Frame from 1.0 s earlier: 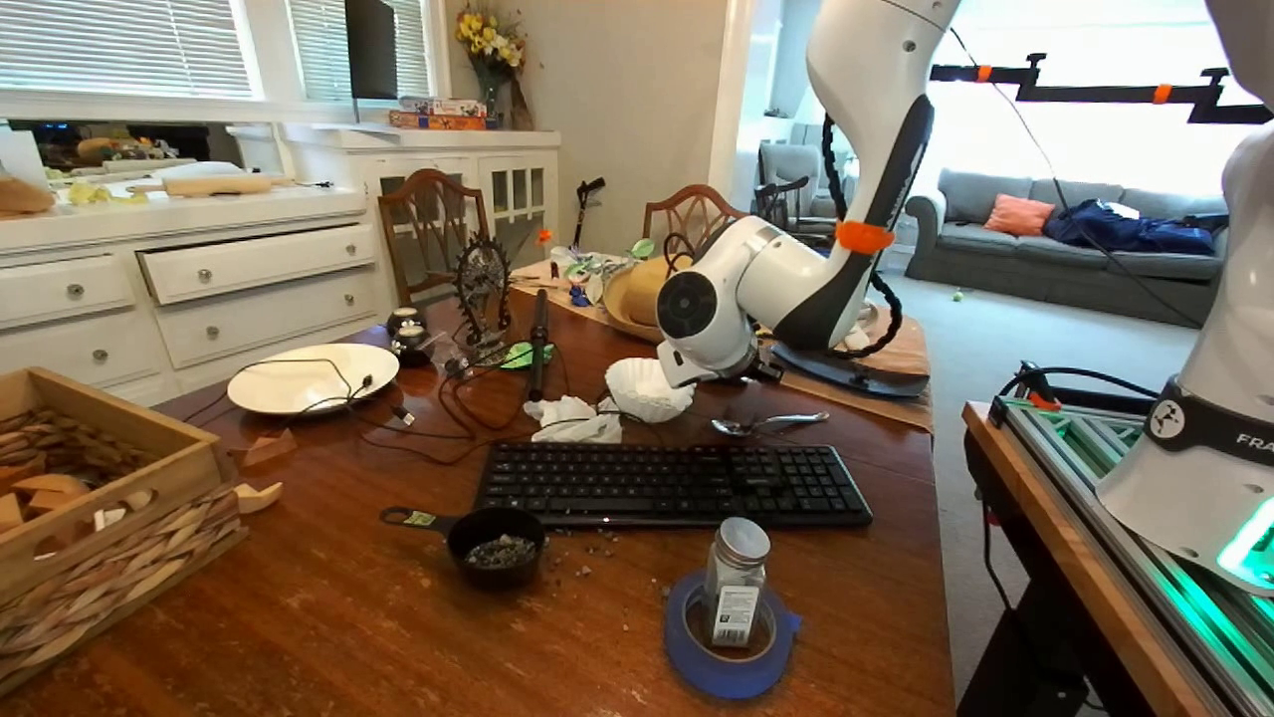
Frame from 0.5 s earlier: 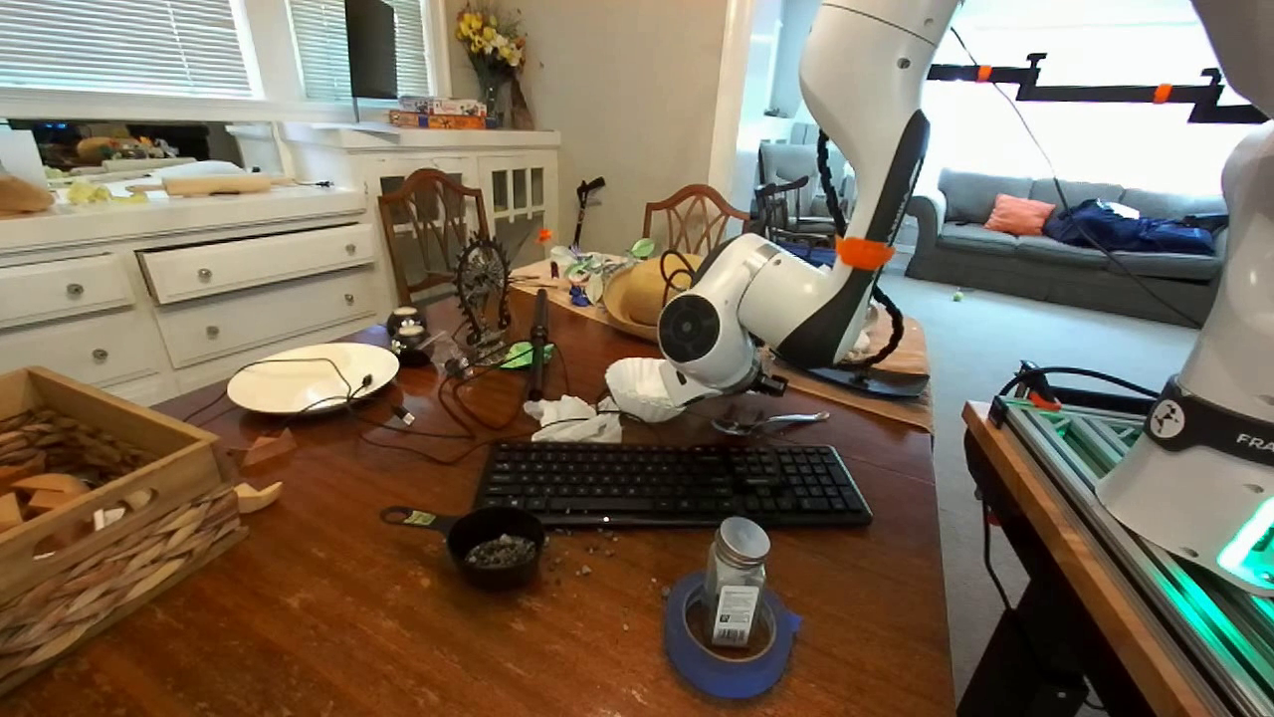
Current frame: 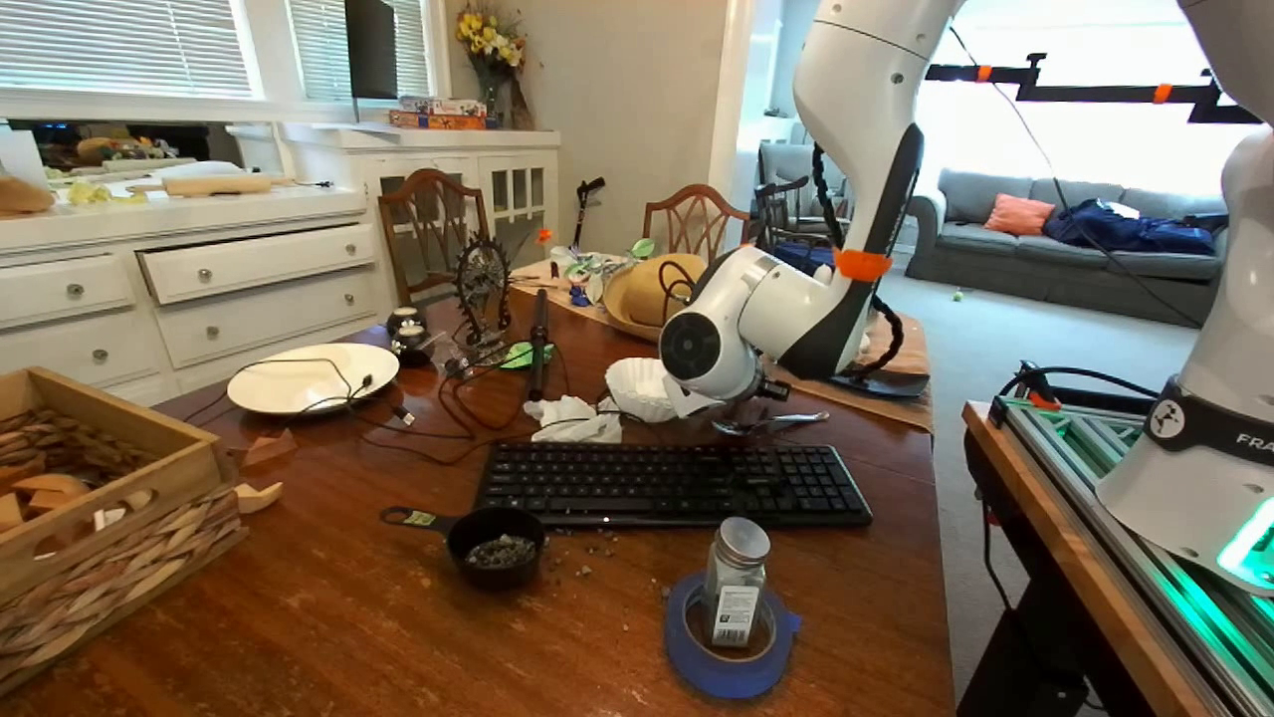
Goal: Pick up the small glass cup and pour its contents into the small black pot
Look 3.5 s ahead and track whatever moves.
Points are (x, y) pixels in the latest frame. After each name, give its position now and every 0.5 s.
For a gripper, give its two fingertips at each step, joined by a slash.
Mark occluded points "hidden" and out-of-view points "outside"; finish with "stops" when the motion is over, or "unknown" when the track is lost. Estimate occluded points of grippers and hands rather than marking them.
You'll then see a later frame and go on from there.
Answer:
gripper: (740, 383)/(765, 390) (736, 382)/(769, 392) (727, 380)/(767, 392) (704, 383)/(747, 398) (671, 382)/(717, 405) (641, 365)/(675, 396) (623, 374)/(643, 415) (591, 361)/(585, 403)

